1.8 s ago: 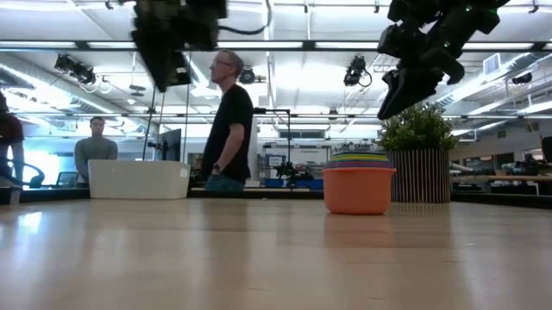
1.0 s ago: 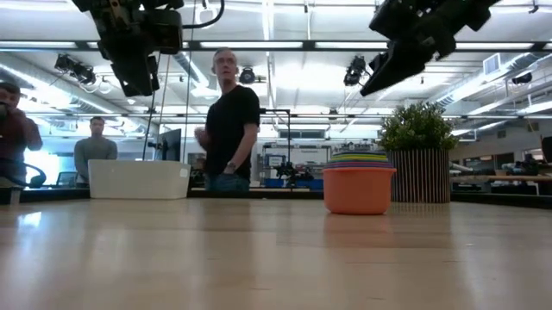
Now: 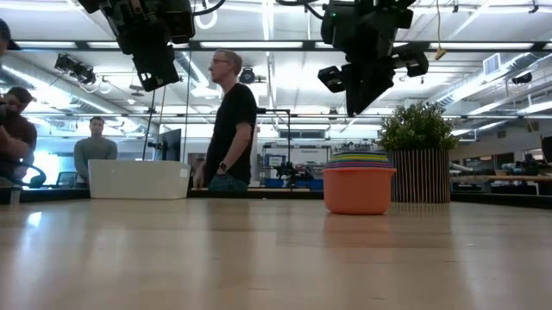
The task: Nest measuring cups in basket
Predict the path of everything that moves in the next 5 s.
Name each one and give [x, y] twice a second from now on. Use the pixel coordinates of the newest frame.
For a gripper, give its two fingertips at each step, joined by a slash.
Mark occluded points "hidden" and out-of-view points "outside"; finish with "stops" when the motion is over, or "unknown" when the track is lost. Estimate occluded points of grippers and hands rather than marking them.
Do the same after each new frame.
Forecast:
robot's right gripper: [356, 112]/[349, 113] [350, 107]/[349, 107] [332, 107]/[330, 107] [333, 103]/[332, 103] [335, 103]/[334, 103] [333, 101]/[332, 101] [358, 109]/[337, 110] [372, 125]/[331, 123] [383, 138]/[337, 136] [389, 171]/[340, 173] [384, 178]/[335, 180]

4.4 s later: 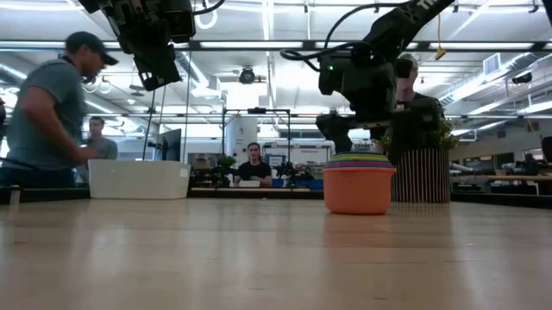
stack of colorful measuring cups: [359, 183] [356, 183] [348, 183] [331, 183] [327, 183] [323, 183] [316, 183] [307, 183] [298, 177] stops
robot's left gripper: [178, 80]/[178, 79] [185, 75]/[185, 74] [191, 71]/[191, 69] [195, 68]/[194, 67] [195, 68]/[194, 67] [195, 68]/[194, 67] [195, 68]/[194, 67] [195, 68]/[194, 67] [197, 66]/[197, 65] [201, 63]/[200, 62] [201, 63]/[200, 62]
robot's right gripper: [388, 167]/[340, 168] [389, 178]/[339, 181] [378, 176]/[331, 178] [361, 174]/[319, 175] [363, 174]/[321, 176] [359, 172]/[318, 175] [344, 167]/[308, 170] [338, 171]/[306, 172] [344, 197]/[312, 194] [338, 195]/[308, 192] [325, 192]/[301, 188]

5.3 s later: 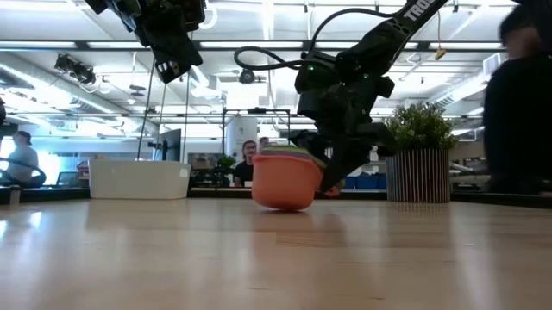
stack of colorful measuring cups: [290, 178] [288, 177] [292, 175] [297, 174] [302, 175] [294, 169] [287, 164] [279, 149] [272, 126] [265, 106] [251, 82]
robot's left gripper: [201, 63]/[200, 62] [201, 63]/[200, 62] [201, 63]/[200, 62] [201, 63]/[200, 62] [201, 63]/[200, 62] [201, 63]/[200, 62] [201, 63]/[200, 62] [202, 62]/[201, 61] [203, 61]/[203, 60] [192, 67]/[192, 66] [138, 69]/[138, 69]
robot's right gripper: [321, 191]/[304, 188] [320, 191]/[305, 189] [320, 193]/[305, 190] [317, 192]/[308, 190] [314, 191]/[309, 190] [312, 192]/[308, 191] [311, 186]/[307, 185] [298, 156]/[295, 155] [290, 129]/[288, 128] [290, 121]/[288, 120] [279, 100]/[278, 99]

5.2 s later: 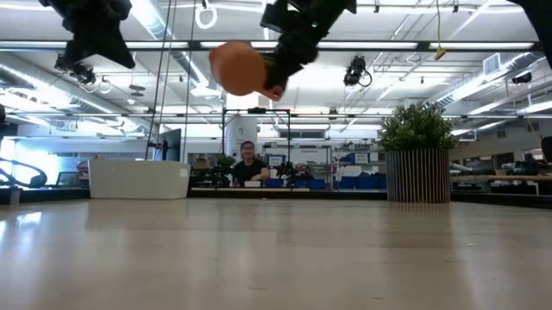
stack of colorful measuring cups: [243, 70] [198, 70] [193, 82] [195, 80] [198, 75] [201, 69] [206, 68] [211, 67] [215, 63] [219, 56] [225, 59]
white rectangular basket: [139, 179] [139, 179] [139, 179] [139, 179] [139, 179] [139, 179] [139, 179] [140, 179] [148, 179] [169, 180] [175, 180]
robot's left gripper: [134, 68]/[135, 67] [127, 62]/[128, 61] [117, 64]/[118, 63] [116, 65]/[117, 64] [113, 72]/[114, 71] [114, 99]/[116, 99] [146, 137]/[147, 137] [161, 165]/[162, 165] [185, 179]/[186, 178] [212, 171]/[213, 171] [211, 171]/[212, 170]
robot's right gripper: [267, 89]/[266, 89] [221, 86]/[222, 86] [213, 97]/[214, 96] [210, 92]/[210, 91] [206, 88]/[208, 87] [218, 83]/[219, 82] [226, 72]/[227, 71] [230, 77]/[231, 76] [231, 78]/[232, 77] [232, 78]/[233, 77] [237, 80]/[237, 78]

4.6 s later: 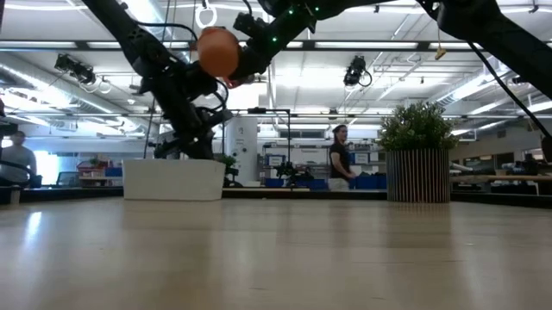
stack of colorful measuring cups: [220, 54] [226, 60] [232, 65] [228, 62] [225, 59] [222, 57] [225, 66] [220, 98] [220, 112] [223, 117] [223, 128]
white rectangular basket: [173, 180] [175, 180] [177, 180] [181, 180] [187, 180] [194, 180] [210, 180] stops
robot's left gripper: [217, 169]/[218, 169] [205, 173]/[206, 172] [189, 158]/[190, 158] [143, 143]/[144, 143] [136, 163]/[137, 163] [152, 173]/[153, 173] [161, 165]/[162, 165] [153, 123]/[154, 123] [153, 117]/[154, 117] [153, 121]/[154, 120] [157, 128]/[158, 128]
robot's right gripper: [232, 78]/[233, 77] [238, 79]/[239, 78] [246, 85]/[247, 84] [237, 79]/[237, 78] [232, 77]/[233, 76] [233, 80]/[233, 78] [235, 85]/[235, 84] [231, 117]/[232, 115] [236, 130]/[237, 128] [245, 133]/[247, 131] [245, 147]/[246, 144]

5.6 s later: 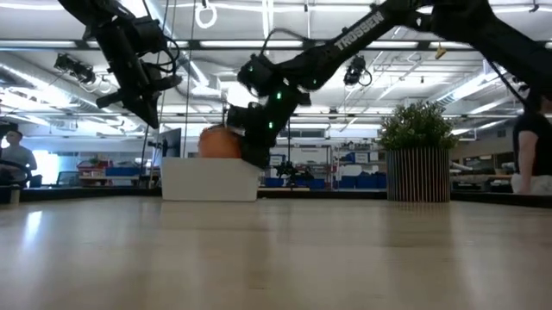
stack of colorful measuring cups: [221, 146] [220, 151] [219, 155] [219, 156] [217, 158] [213, 168] [211, 176] [210, 176] [207, 174] [205, 169] [202, 171]
white rectangular basket: [210, 179] [210, 172] [210, 166] [210, 164] [209, 164] [206, 170] [204, 179] stops
robot's left gripper: [157, 128]/[157, 128] [157, 128]/[158, 128] [157, 128]/[158, 128] [162, 135]/[163, 135] [162, 137]/[163, 137] stops
robot's right gripper: [243, 165]/[244, 163] [246, 170]/[247, 168] [245, 177]/[246, 175] [246, 177]/[247, 174] [241, 176]/[241, 171] [239, 173]/[239, 166] [237, 167]/[236, 159] [237, 163]/[235, 155] [229, 168]/[227, 161] stops

